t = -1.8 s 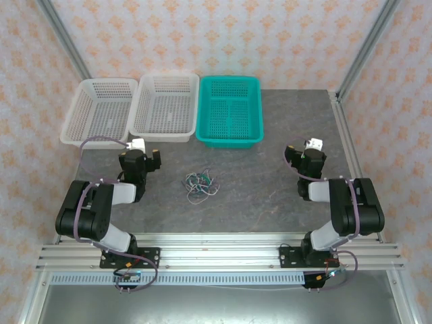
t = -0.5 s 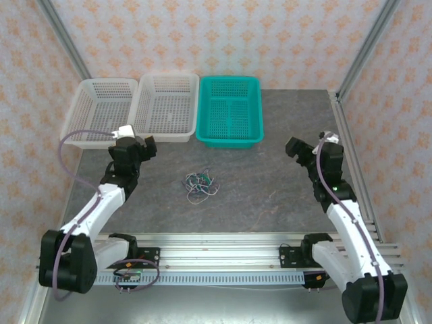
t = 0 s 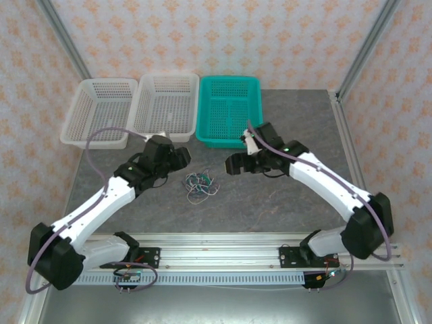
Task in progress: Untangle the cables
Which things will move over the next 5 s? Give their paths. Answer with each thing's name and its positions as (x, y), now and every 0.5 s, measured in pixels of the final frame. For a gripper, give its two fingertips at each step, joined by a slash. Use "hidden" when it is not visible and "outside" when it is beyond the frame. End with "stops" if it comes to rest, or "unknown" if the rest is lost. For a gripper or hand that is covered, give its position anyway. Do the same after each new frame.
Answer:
green cable: (202, 181) (202, 181) (202, 182) (202, 184) (205, 183) (214, 180) (221, 179) (220, 178) (219, 174) (219, 170) (218, 166)
green cable: (205, 180) (205, 180) (205, 182) (205, 185) (215, 183) (241, 179) (247, 178) (236, 178) (240, 179) (247, 180) (256, 179)
white cable: (200, 187) (200, 187) (201, 188) (201, 191) (204, 187) (221, 183) (232, 183) (227, 183) (232, 179) (241, 174) (247, 171)
dark purple cable: (201, 182) (201, 182) (202, 184) (202, 186) (207, 186) (222, 188) (232, 190) (233, 189) (239, 184) (245, 178) (249, 174)
robot's left gripper: (172, 158)/(185, 154) (189, 177)/(196, 175) (195, 181)/(195, 181) (195, 181)/(195, 181) (180, 179)/(180, 179) (164, 174)/(164, 174) (184, 169)/(184, 169) (197, 167)/(197, 167) (199, 166)/(200, 166) (194, 166)/(194, 166) (172, 161)/(172, 161)
robot's right gripper: (229, 167)/(248, 165) (223, 179)/(242, 175) (217, 173)/(233, 170) (204, 183)/(205, 182) (222, 181)/(222, 181) (275, 178)/(275, 178) (284, 180)/(288, 183) (249, 156)/(266, 154) (225, 173)/(240, 169) (245, 165)/(245, 165) (291, 153)/(291, 153)

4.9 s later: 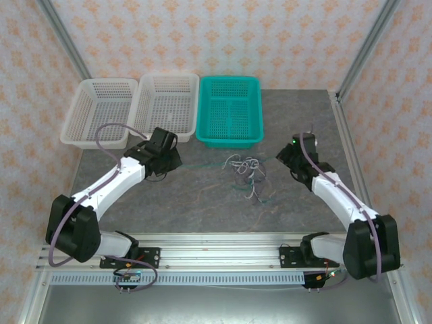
green cable: (219, 166) (215, 165) (206, 169) (202, 176) (209, 178) (214, 178) (211, 173) (203, 172) (205, 171) (218, 159) (213, 137)
green cable: (253, 181) (270, 170) (285, 165) (285, 169) (272, 176) (272, 179) (281, 183) (297, 191) (308, 197) stops
white cable: (248, 171) (244, 171) (248, 173) (251, 176) (252, 178) (256, 181) (261, 181) (271, 183) (278, 184) stops
dark purple cable: (250, 173) (243, 176) (244, 177) (247, 176) (250, 178) (257, 180) (267, 183) (278, 184) stops
robot's left gripper: (173, 162)/(173, 162) (161, 161)/(161, 161) (159, 163)/(159, 163) (146, 168)/(146, 168) (167, 160)/(167, 160) (173, 158)/(173, 158) (161, 158)/(161, 158) (134, 162)/(135, 162) (139, 145)/(139, 145) (180, 133)/(180, 133) (172, 101)/(172, 101)
robot's right gripper: (286, 152)/(286, 153) (321, 158)/(322, 158) (332, 154)/(332, 155) (327, 151)/(327, 152) (279, 147)/(297, 159) (237, 164)/(257, 167) (258, 167)/(259, 167) (297, 177)/(297, 177) (290, 170)/(290, 170) (259, 159)/(275, 167) (268, 164)/(282, 171)

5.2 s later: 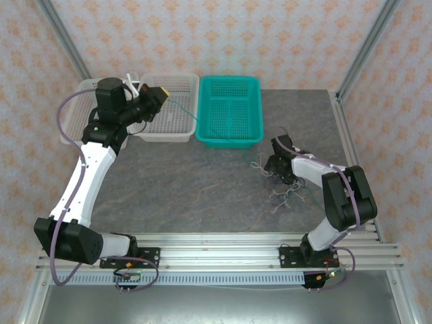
green cable: (209, 130) (201, 111) (206, 115) (213, 119) (218, 109) (231, 114) (235, 120) (237, 120) (241, 117) stops
green cable: (310, 200) (310, 200) (313, 203) (315, 205) (315, 205) (315, 205) (315, 205) (315, 205) (315, 205) (315, 205) (303, 174)
white cable: (280, 184) (281, 184) (284, 180) (286, 178) (286, 178) (286, 178) (286, 178) (286, 178) (286, 178) (286, 178) (285, 165)
dark purple cable: (281, 184) (282, 185) (283, 185) (283, 184) (283, 184) (283, 184) (283, 184) (283, 184) (283, 184) (283, 184) (283, 165)
robot's left gripper: (168, 93)/(168, 93) (154, 82)/(154, 81) (146, 79)/(146, 78) (176, 89)/(176, 89) (177, 73)/(177, 73) (211, 96)/(212, 96) (230, 107)/(230, 107) (212, 103)/(235, 104) (192, 71)/(217, 67) (231, 120)/(251, 125) (228, 117)/(250, 122)
robot's right gripper: (272, 167)/(287, 174) (279, 169)/(294, 176) (276, 164)/(294, 172) (276, 138)/(294, 151) (277, 135)/(296, 149) (279, 136)/(297, 150) (281, 138)/(299, 152) (282, 139)/(301, 152) (285, 144)/(302, 158) (290, 177)/(305, 192) (296, 174)/(297, 174)

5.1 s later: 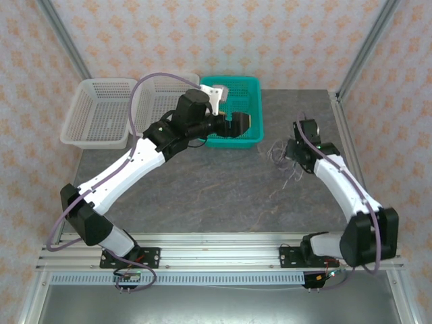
green cable: (299, 165) (286, 136) (266, 130) (258, 143) (253, 151) (252, 151) (253, 150) (250, 149) (247, 147) stops
white cable: (285, 161) (254, 171) (243, 182) (242, 180) (241, 180) (241, 181) (240, 181) (241, 180) (241, 179) (242, 179) (244, 181)
dark purple cable: (283, 160) (257, 170) (254, 183) stops
robot's left gripper: (224, 115)/(247, 118) (209, 103)/(229, 96) (237, 132)/(255, 123) (266, 121)/(266, 121) (254, 122)/(254, 122) (252, 124)/(252, 124) (254, 121)/(254, 121) (240, 110)/(240, 110) (233, 105)/(233, 105) (237, 114)/(237, 113) (238, 112)/(238, 112)
robot's right gripper: (297, 152)/(297, 152) (269, 158)/(269, 157) (264, 165)/(264, 164) (262, 162)/(262, 161) (258, 177)/(270, 171) (246, 163)/(262, 164) (249, 157)/(257, 157) (275, 169)/(281, 173) (272, 172)/(287, 181) (241, 155)/(255, 150) (246, 158)/(251, 156)

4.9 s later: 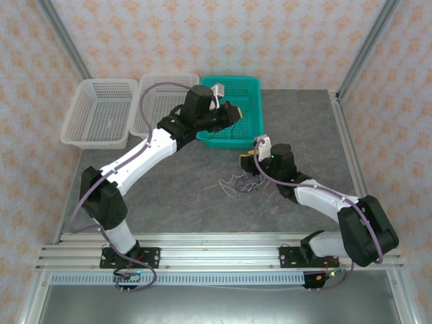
green cable: (245, 147) (240, 140) (231, 132) (222, 124) (217, 119) stops
white cable: (243, 181) (250, 180) (254, 181) (257, 181) (259, 181) (259, 181) (258, 181) (256, 180) (256, 181) (256, 182) (267, 180)
dark purple cable: (250, 182) (259, 178) (262, 179) (265, 180) (266, 181) (266, 181) (265, 180) (260, 178) (260, 180) (260, 180) (272, 176)
robot's left gripper: (239, 114)/(240, 114) (225, 103)/(225, 103) (215, 88)/(215, 88) (231, 87)/(231, 87) (208, 96)/(228, 90) (185, 76)/(210, 70) (223, 127)/(245, 130) (235, 147)/(253, 147) (244, 160)/(256, 159) (254, 164)/(259, 163) (249, 152)/(249, 152)
robot's right gripper: (241, 156)/(249, 153) (269, 166)/(274, 167) (272, 160)/(286, 167) (268, 127)/(284, 134) (269, 136)/(286, 144) (264, 139)/(281, 150) (275, 166)/(291, 180) (275, 175)/(280, 179) (275, 178)/(279, 181) (275, 178)/(279, 181) (293, 178)/(297, 182)

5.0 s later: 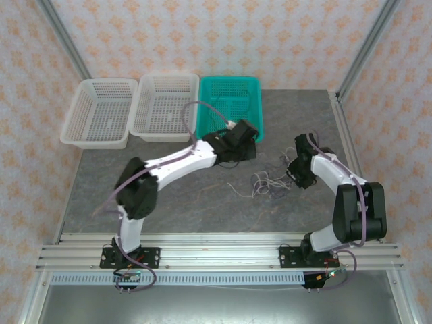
white cable: (267, 180) (265, 171) (259, 172) (253, 174) (252, 175) (233, 176) (229, 177) (229, 177) (242, 172) (254, 166) (263, 164)
dark purple cable: (272, 176) (263, 166) (260, 169) (257, 171) (251, 171) (228, 173) (222, 173) (222, 173) (229, 170) (235, 167) (241, 165)
robot's left gripper: (249, 151)/(249, 151) (216, 121)/(216, 121) (230, 132)/(230, 132) (230, 133)/(230, 133) (225, 134)/(225, 134) (166, 152)/(166, 152) (171, 157)/(171, 157) (173, 156)/(173, 156) (159, 156)/(159, 156) (135, 165)/(135, 165) (127, 178)/(127, 178)
robot's right gripper: (293, 178)/(297, 182) (308, 178)/(314, 185) (276, 152)/(295, 153) (259, 176)/(264, 165) (259, 170)/(260, 169) (284, 167)/(285, 167) (264, 142)/(269, 146) (256, 151)/(259, 159) (275, 158)/(275, 158) (333, 142)/(333, 143) (359, 140)/(359, 140)

